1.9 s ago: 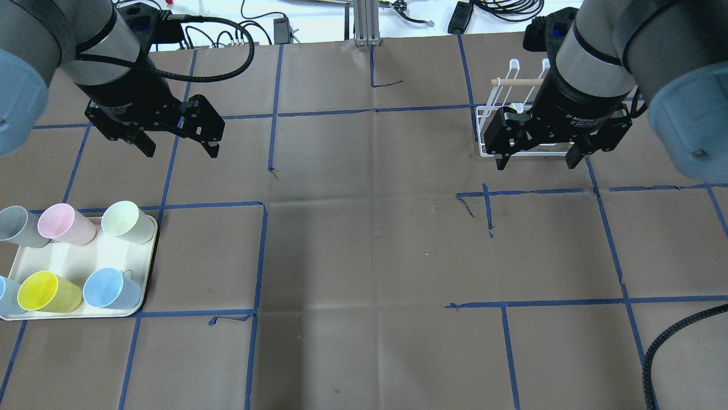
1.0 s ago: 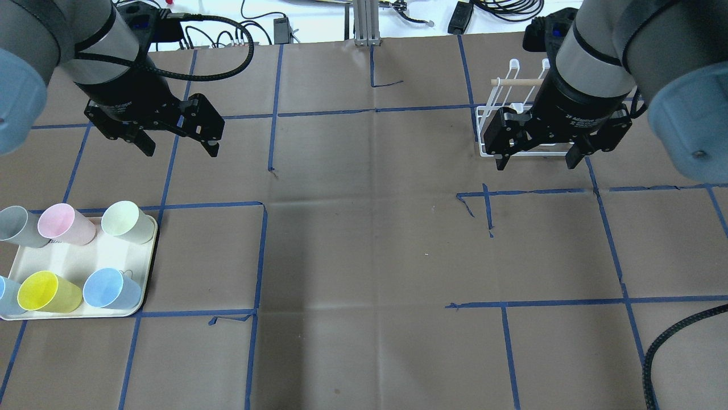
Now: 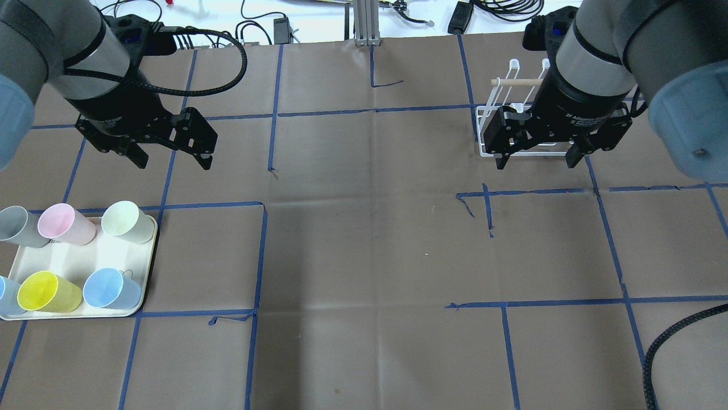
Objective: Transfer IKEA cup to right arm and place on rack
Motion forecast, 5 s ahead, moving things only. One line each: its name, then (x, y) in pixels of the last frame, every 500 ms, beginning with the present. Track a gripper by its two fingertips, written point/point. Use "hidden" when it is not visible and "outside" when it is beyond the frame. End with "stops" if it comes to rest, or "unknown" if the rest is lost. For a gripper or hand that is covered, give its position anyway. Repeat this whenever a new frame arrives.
white cup: (129, 222) (129, 222) (129, 222) (129, 222) (129, 222) (129, 223) (129, 226) (127, 226) (121, 223) (112, 216) (86, 192)
robot's left gripper: (148, 164)/(206, 165) (99, 175)/(155, 174) (53, 187)/(106, 185) (76, 203)/(124, 202) (102, 219)/(146, 218) (108, 226)/(149, 224) (114, 227)/(154, 224) (118, 224)/(154, 222) (129, 219)/(139, 219) (127, 209)/(128, 209) (96, 185)/(98, 185)

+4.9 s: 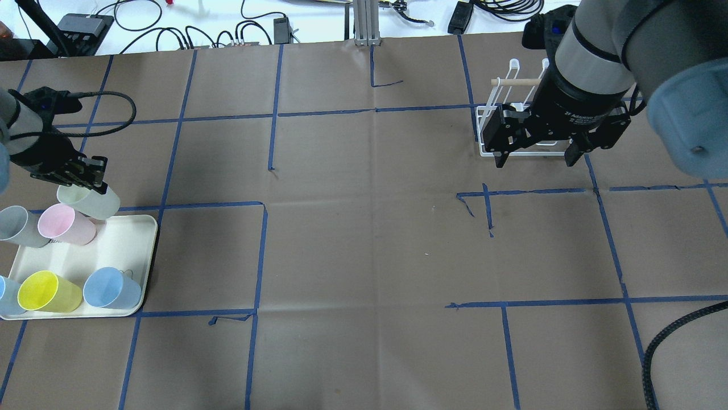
white cup: (89, 198) (65, 151) (100, 107) (163, 78) (227, 78) (270, 90) (304, 96) (337, 102) stops
robot's left gripper: (102, 190)/(104, 190) (73, 140)/(75, 140) (106, 99)/(107, 99) (164, 68)/(165, 68) (233, 78)/(234, 78) (282, 116)/(283, 117) (315, 123)/(316, 124) (338, 113)/(338, 113) (339, 112)/(340, 113) stops
robot's right gripper: (500, 163)/(564, 162) (498, 141)/(560, 144) (488, 85)/(547, 97) (460, 61)/(508, 91) (446, 49)/(479, 95) (436, 44)/(448, 100) (405, 54)/(408, 109) (404, 59)/(406, 113) (419, 56)/(417, 110) (395, 79)/(391, 131) (381, 87)/(378, 139)

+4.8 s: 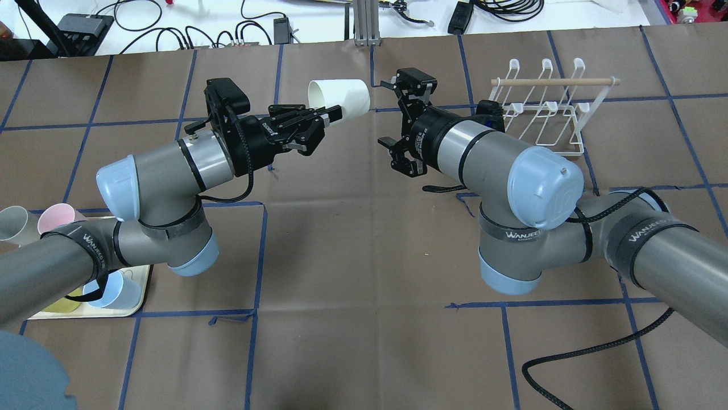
white cup: (339, 100) (344, 102) (350, 103) (351, 103) (351, 102) (350, 102) (349, 100) (348, 99) (347, 98) (347, 98) (361, 84)
robot's left gripper: (340, 109)/(341, 110) (352, 113)/(353, 114) (354, 113)/(355, 114) (354, 112)/(355, 113) (354, 112)/(355, 113) (353, 111)/(355, 112) (353, 110)/(355, 112) (352, 109)/(356, 112) (339, 101)/(358, 115) (293, 86)/(315, 101) (265, 80)/(287, 90)
robot's right gripper: (386, 85)/(383, 137) (378, 86)/(375, 138) (369, 84)/(368, 136) (364, 78)/(363, 129) (363, 78)/(362, 128) (361, 76)/(361, 122) (359, 72)/(359, 115) (357, 75)/(357, 112) (357, 75)/(357, 112) (357, 75)/(357, 112) (364, 65)/(365, 103)

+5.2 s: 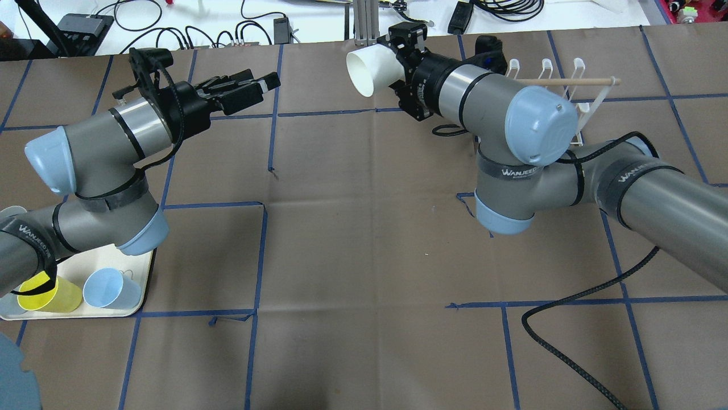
white cup: (375, 69) (436, 46) hidden hidden (531, 14) (525, 22) (519, 44) (514, 69) (512, 83) stops
robot's left gripper: (253, 73)/(277, 76) (242, 76)/(272, 68) (235, 101)/(275, 91) (189, 121)/(239, 116) (163, 139)/(220, 136) (159, 157)/(216, 156) (115, 197)/(170, 197) (42, 230)/(96, 232) (26, 241)/(80, 243) (51, 266)/(101, 264) (78, 285)/(126, 280)
robot's right gripper: (384, 41)/(389, 78) (445, 14)/(468, 33) (491, 6)/(521, 8) outside (508, 8)/(539, 4) (505, 21)/(535, 17) (501, 35)/(530, 31) (501, 39)/(531, 35) (498, 40)/(538, 36) (500, 29)/(542, 24) (499, 1)/outside

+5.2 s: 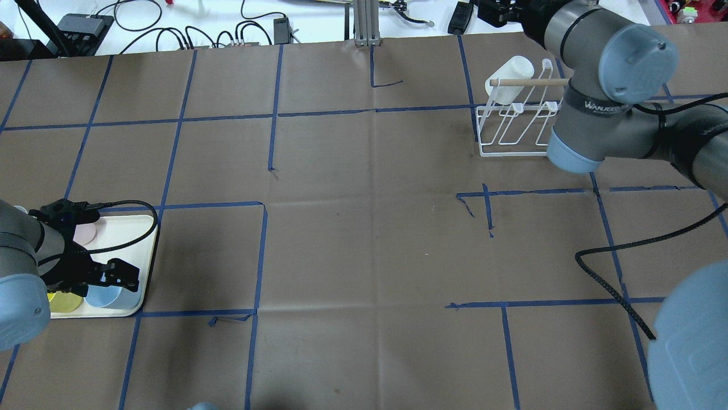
light blue cup: (111, 289) (111, 289) (111, 289) (106, 290) (81, 268) (45, 215) (30, 145) (86, 80) (156, 54) (205, 59) (254, 64)
robot's left gripper: (88, 291)/(135, 286) (97, 292)/(142, 287) (104, 294)/(145, 290) (113, 295)/(131, 293) (102, 273)/(103, 273) (56, 220)/(58, 220) (29, 136)/(30, 136) (99, 77)/(100, 76) (162, 55)/(163, 55) (213, 56)/(214, 56) (269, 68)/(270, 68)
robot's right gripper: outside (401, 10)/(446, 8) (393, 0)/(428, 27) (398, 2)/(418, 45) (398, 3)/(415, 47) (398, 2)/(414, 45) (400, 1)/(412, 47) (400, 5)/(412, 50) (400, 8)/(410, 53) (417, 25)/(419, 75) (434, 43)/(434, 93)

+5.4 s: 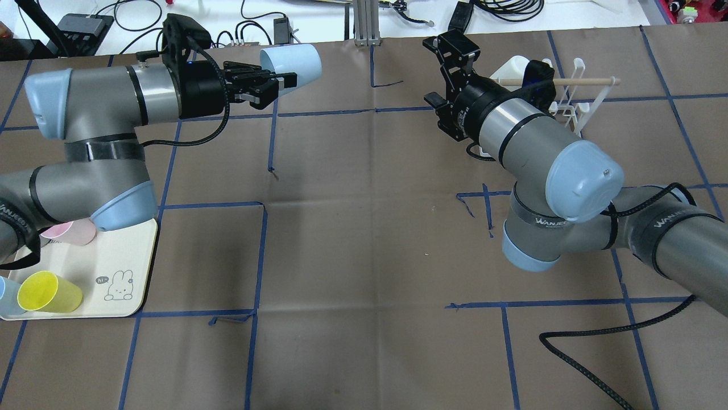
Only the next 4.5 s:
light blue cup: (291, 67) (329, 67) (357, 72) (368, 76) stops
robot's left gripper: (296, 77)/(297, 77) (336, 74)/(337, 75) (366, 84)/(367, 85) (376, 90)/(377, 90) stops
robot's right gripper: (429, 43)/(429, 93) (423, 43)/(423, 94) (419, 49)/(419, 99) (404, 60)/(408, 107) (397, 57)/(401, 104) (389, 53)/(395, 100) (378, 47)/(385, 94) (370, 48)/(378, 94) stops

